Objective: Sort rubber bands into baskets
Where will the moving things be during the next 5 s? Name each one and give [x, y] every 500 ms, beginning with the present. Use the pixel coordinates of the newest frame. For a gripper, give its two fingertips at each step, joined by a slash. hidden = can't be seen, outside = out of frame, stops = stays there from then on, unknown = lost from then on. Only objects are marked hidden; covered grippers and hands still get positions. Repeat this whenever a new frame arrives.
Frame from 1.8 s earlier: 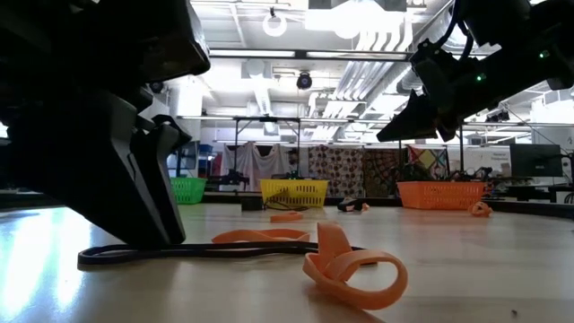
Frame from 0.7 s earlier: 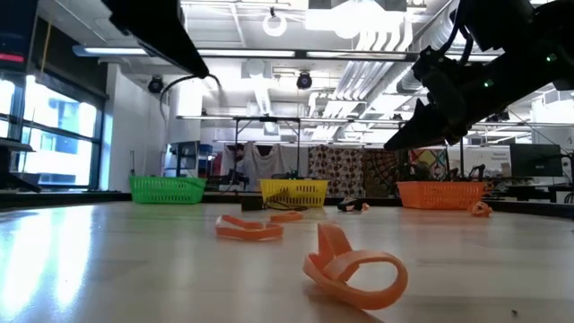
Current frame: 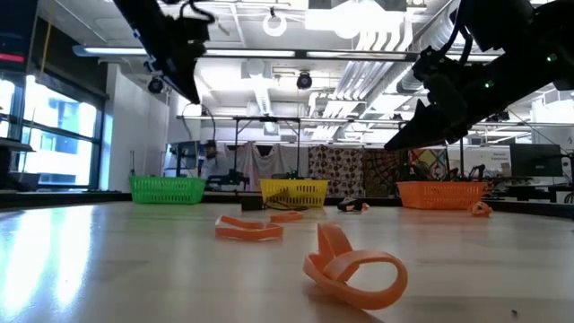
black rubber band: [198, 142] [174, 151] [165, 171] [166, 181] hidden hidden hidden hidden hidden hidden hidden
robot's left gripper: [196, 103]/[196, 103] [168, 117]/[168, 117] [166, 151]/[166, 151] [166, 167]/[166, 167] [174, 178]/[174, 178] [174, 188]/[175, 188] [179, 181]/[183, 184] [193, 149]/[199, 151] [205, 117]/[208, 116] [181, 84]/[175, 76] [62, 44]/[31, 20]
robot's right gripper: [387, 150]/[387, 150] [387, 150]/[387, 150] [387, 150]/[387, 150] [387, 150]/[387, 150] [387, 150]/[387, 150] [387, 150]/[387, 150] [390, 154]/[390, 154] [390, 154]/[390, 154] [390, 155]/[390, 155] [385, 183]/[385, 183] [364, 163]/[364, 163]

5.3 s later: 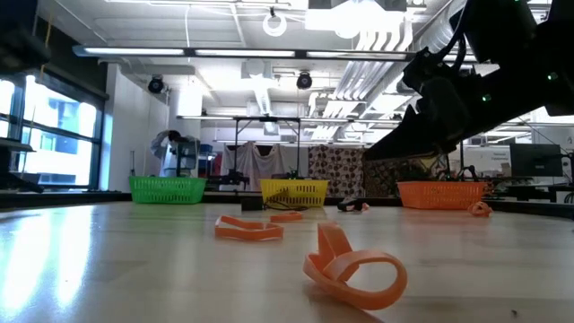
orange rubber band: hidden hidden hidden hidden [72, 105] [199, 110] [229, 72] [228, 73] [234, 76] [242, 85] [280, 86]
robot's left gripper: outside outside outside outside [86, 141]/[86, 141] [230, 107]/[230, 107] [250, 72]/[250, 72] [250, 71]/[250, 71] [250, 70]/[250, 70] [248, 75]/[248, 69] [242, 98]/[241, 91]
robot's right gripper: [366, 158]/[366, 158] [366, 158]/[366, 158] [366, 158]/[366, 158] [366, 159]/[366, 159] [352, 138]/[352, 138] [334, 95]/[334, 103] [244, 95]/[257, 105] [222, 80]/[241, 90] [230, 88]/[234, 90] [240, 108]/[240, 108] [269, 96]/[269, 96]

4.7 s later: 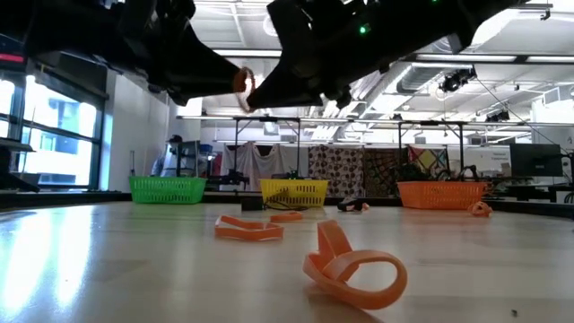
orange rubber band: [245, 90] [303, 84] [394, 113] [416, 156] hidden hidden hidden hidden hidden hidden hidden
robot's left gripper: [246, 85]/[246, 77] [242, 98]/[241, 92] [242, 98]/[241, 91] [242, 98]/[241, 91] [241, 100]/[240, 92] [241, 100]/[240, 93] [241, 100]/[240, 93] [240, 116]/[241, 109] [268, 167]/[277, 167] [280, 211]/[293, 218] [281, 217]/[283, 219]
robot's right gripper: [252, 103]/[252, 103] [306, 92]/[306, 92] [394, 115]/[394, 115] [419, 157]/[419, 157] [430, 192]/[430, 192] [430, 197]/[436, 196] [427, 162]/[437, 160] [422, 150]/[427, 154] [399, 128]/[404, 134] [397, 104]/[401, 112] [399, 101]/[402, 110]

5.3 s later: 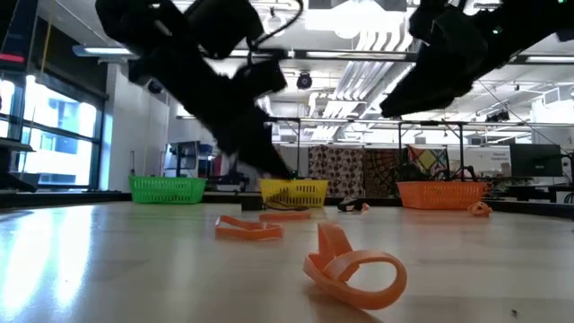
orange rubber band: [285, 216] [285, 216] [285, 216] [287, 217] [287, 217] [287, 217] [294, 214] [333, 195] [392, 165] hidden hidden
robot's left gripper: [291, 179]/[291, 179] [283, 128]/[283, 128] [254, 120]/[254, 120] [241, 123]/[241, 123] stops
robot's right gripper: [382, 109]/[384, 116] [335, 154]/[333, 154] [304, 202]/[301, 200] [293, 219]/[289, 213] [293, 224]/[289, 219] [298, 228]/[295, 225] [297, 226]/[297, 226] [326, 171]/[326, 171] [387, 149]/[387, 149] [428, 175]/[428, 175] [438, 197]/[438, 197]

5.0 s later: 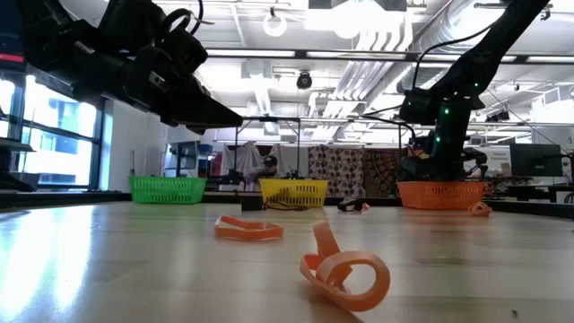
robot's right gripper: [438, 197]/[438, 197] [432, 196]/[439, 194] [414, 173]/[423, 169] [378, 151]/[378, 151] [359, 162]/[359, 162] [384, 164]/[384, 164] [445, 172]/[445, 172] [552, 161]/[535, 172] outside outside outside

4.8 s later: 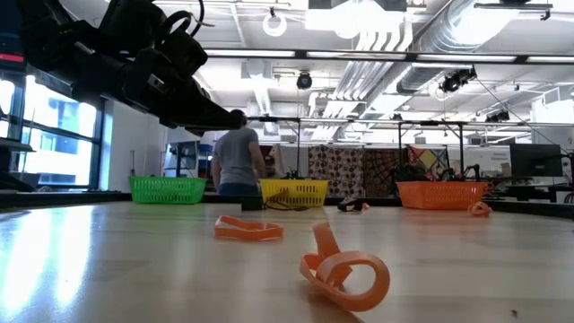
black rubber band: hidden hidden hidden hidden hidden hidden hidden hidden [441, 178] [365, 170] [289, 162]
robot's right gripper: outside outside outside outside outside outside outside outside [448, 131]/[448, 131] [332, 172]/[332, 172] [285, 139]/[285, 139]

